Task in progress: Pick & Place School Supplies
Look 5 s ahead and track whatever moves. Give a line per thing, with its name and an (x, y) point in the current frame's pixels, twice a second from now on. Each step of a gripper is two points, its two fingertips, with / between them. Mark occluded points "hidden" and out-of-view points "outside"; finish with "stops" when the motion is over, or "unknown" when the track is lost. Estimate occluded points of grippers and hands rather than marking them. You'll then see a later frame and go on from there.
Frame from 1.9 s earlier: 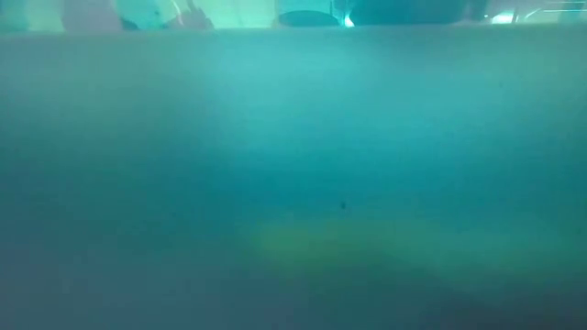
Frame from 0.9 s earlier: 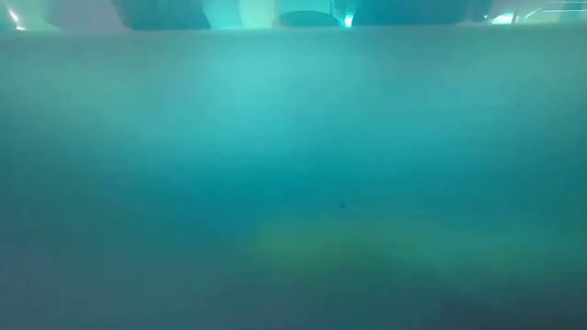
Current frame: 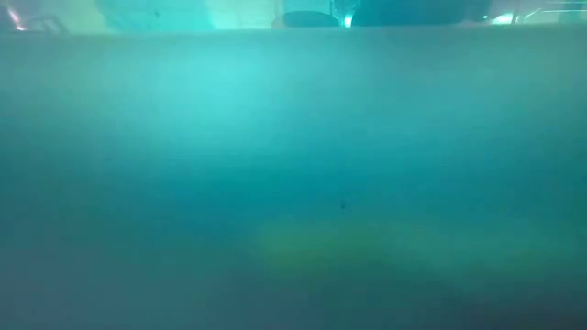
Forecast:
left gripper: (156, 46)/(124, 46) (151, 46)/(124, 46) (151, 46)/(124, 46) (151, 46)/(124, 46) (151, 46)/(124, 46) (156, 48)/(124, 48) (182, 69)/(140, 69) (197, 94)/(151, 94) (197, 105)/(151, 105) stops
right gripper: (381, 64)/(422, 64) (381, 64)/(422, 64) (381, 64)/(422, 64) (381, 64)/(422, 64) (381, 64)/(422, 64) (381, 64)/(422, 64) (381, 74)/(422, 74) (387, 94)/(428, 94) (394, 106)/(436, 106) stops

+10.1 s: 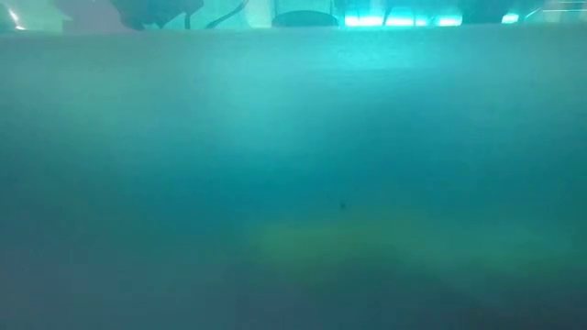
left gripper: (197, 105)/(151, 105) (197, 105)/(151, 105) (197, 105)/(151, 105) (197, 105)/(151, 105) (227, 99)/(187, 99) (244, 95)/(211, 96) (254, 94)/(225, 96) (264, 92)/(240, 96) stops
right gripper: (399, 110)/(431, 110) (404, 110)/(427, 110) (404, 110)/(427, 110) (404, 110)/(427, 110) (387, 100)/(410, 100) (371, 95)/(394, 95) (354, 94)/(377, 94) (338, 92)/(361, 92) stops

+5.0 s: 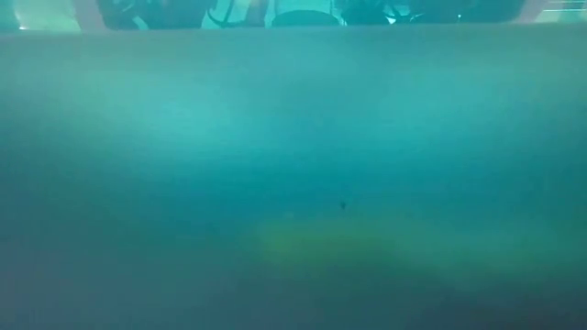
left gripper: (266, 92)/(243, 96) (266, 92)/(243, 96) (261, 92)/(229, 96) (242, 76)/(203, 77) (201, 57)/(160, 57) (174, 46)/(135, 46) (156, 46)/(124, 46) (154, 46)/(124, 46) (154, 46)/(124, 46) (156, 50)/(124, 50) (149, 69)/(109, 69)
right gripper: (335, 92)/(358, 92) (335, 92)/(362, 92) (390, 82)/(422, 82) (455, 71)/(491, 71) (486, 64)/(523, 64) (486, 64)/(523, 64) (486, 64)/(523, 64) (486, 64)/(523, 64) (486, 64)/(523, 64) (482, 68)/(519, 68) (456, 87)/(493, 87)

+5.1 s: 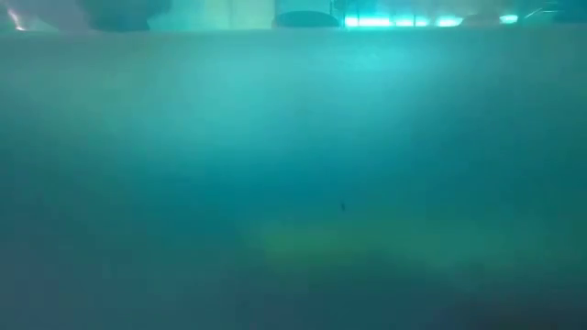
left gripper: (147, 73)/(105, 73) (139, 98)/(97, 98) (138, 101)/(96, 101) (138, 101)/(96, 101) (143, 101)/(102, 101) (170, 101)/(133, 101) (202, 99)/(167, 101) (235, 97)/(202, 101) (248, 96)/(216, 101) stops
right gripper: (449, 92)/(486, 92) (401, 108)/(438, 108) (390, 110)/(426, 110) (391, 110)/(421, 110) (388, 108)/(411, 108) (358, 96)/(381, 96) (344, 94)/(367, 94) (331, 92)/(354, 92) (327, 91)/(351, 91) (334, 86)/(362, 86) (356, 81)/(388, 81)

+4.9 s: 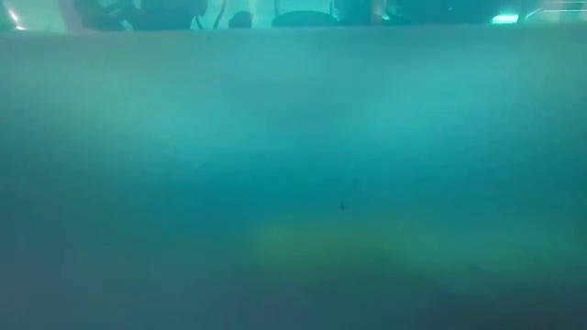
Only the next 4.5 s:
left gripper: (248, 96)/(216, 101) (240, 91)/(206, 94) (218, 75)/(180, 75) (199, 71)/(159, 71) (191, 88)/(154, 88) (188, 100)/(151, 100) (188, 100)/(151, 100) (188, 97)/(151, 97) (188, 93)/(151, 93) (183, 96)/(147, 96)
right gripper: (339, 82)/(371, 82) (415, 76)/(449, 76) (460, 73)/(496, 73) (468, 74)/(504, 74) stops

